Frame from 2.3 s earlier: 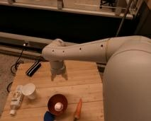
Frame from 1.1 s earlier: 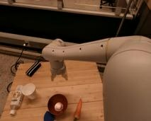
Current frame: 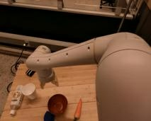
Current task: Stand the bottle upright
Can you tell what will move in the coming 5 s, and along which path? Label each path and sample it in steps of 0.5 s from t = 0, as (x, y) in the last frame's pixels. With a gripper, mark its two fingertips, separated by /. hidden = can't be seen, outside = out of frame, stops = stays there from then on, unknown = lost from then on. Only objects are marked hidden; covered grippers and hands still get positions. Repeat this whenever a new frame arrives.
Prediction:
robot's right gripper: (43, 87)/(59, 83) (21, 100)/(39, 93) (5, 111)/(24, 103) (4, 113)/(23, 105) (4, 113)/(23, 106) (4, 113)/(23, 105) (3, 108)/(22, 102) outside/(18, 102) outside/(15, 103) stops

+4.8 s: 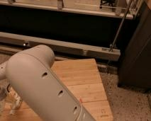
clear plastic bottle with white cap: (17, 100) (17, 100) (17, 100) (16, 100) (16, 100) (15, 100) (13, 97) (13, 87) (21, 79) (34, 77) (42, 83)
white paper cup: hidden hidden hidden (29, 90) (29, 89) (29, 88) hidden hidden (30, 87) stops
robot's right gripper: outside/(15, 103) outside/(15, 103) (7, 108)/(24, 100) (12, 100)/(28, 94) (4, 97)/(21, 92) (10, 99)/(25, 94) (11, 94)/(16, 92) (14, 83)/(15, 83) (20, 73)/(21, 73) (36, 73)/(37, 73) (43, 79)/(43, 80)

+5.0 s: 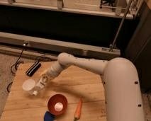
clear plastic bottle with white cap: (42, 83) (45, 83) (49, 83) (51, 82) (52, 82) (52, 83) (52, 84) (54, 83) (54, 82) stops
robot's right gripper: (43, 79)/(43, 80) (51, 82)/(52, 83) (54, 81)/(55, 81) (54, 78)/(56, 79) (54, 78)/(57, 79) (51, 79)/(57, 81) (52, 79)/(58, 82) (55, 78)/(60, 81) (51, 75)/(63, 80) (51, 77)/(64, 83) (52, 74)/(64, 81)

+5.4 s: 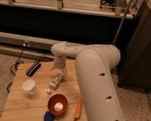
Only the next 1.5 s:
robot's right gripper: (51, 71)/(65, 75) (49, 74)/(65, 71) (46, 78)/(60, 69) (46, 79)/(58, 69)

